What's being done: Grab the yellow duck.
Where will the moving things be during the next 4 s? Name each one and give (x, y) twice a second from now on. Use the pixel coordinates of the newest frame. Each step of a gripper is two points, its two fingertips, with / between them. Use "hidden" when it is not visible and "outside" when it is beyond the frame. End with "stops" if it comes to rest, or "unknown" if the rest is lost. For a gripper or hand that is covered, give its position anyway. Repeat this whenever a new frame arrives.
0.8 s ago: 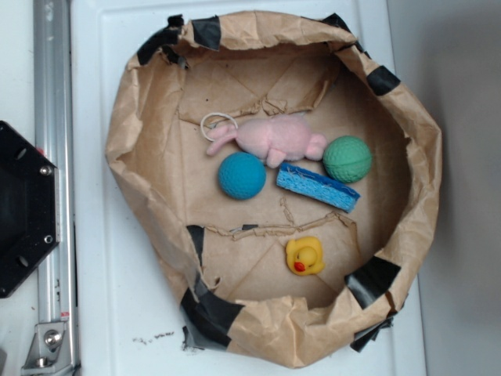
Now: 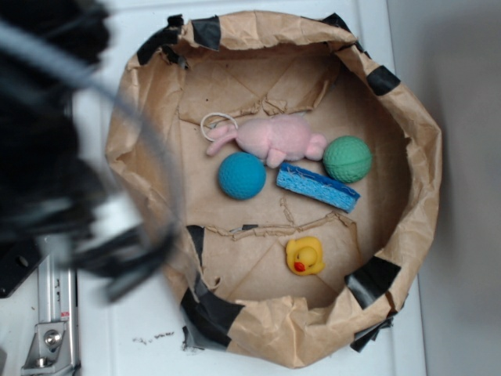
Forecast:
yellow rubber duck: (305, 256) (305, 256) (305, 256) (306, 260) (314, 264) (300, 273) hidden hidden hidden
blue ball: (242, 175) (242, 175) hidden hidden hidden hidden hidden (262, 216) (267, 212)
blue sponge: (318, 187) (318, 187) (318, 187) (318, 187) hidden (336, 191) (333, 193) stops
robot's right gripper: (60, 106)/(112, 214) (179, 125)/(264, 167) (231, 160)/(302, 201) (254, 180)/(311, 222) (278, 216)/(334, 259) (301, 245)/(353, 289) (284, 266)/(335, 313) (277, 281)/(314, 319) (289, 276)/(317, 308)

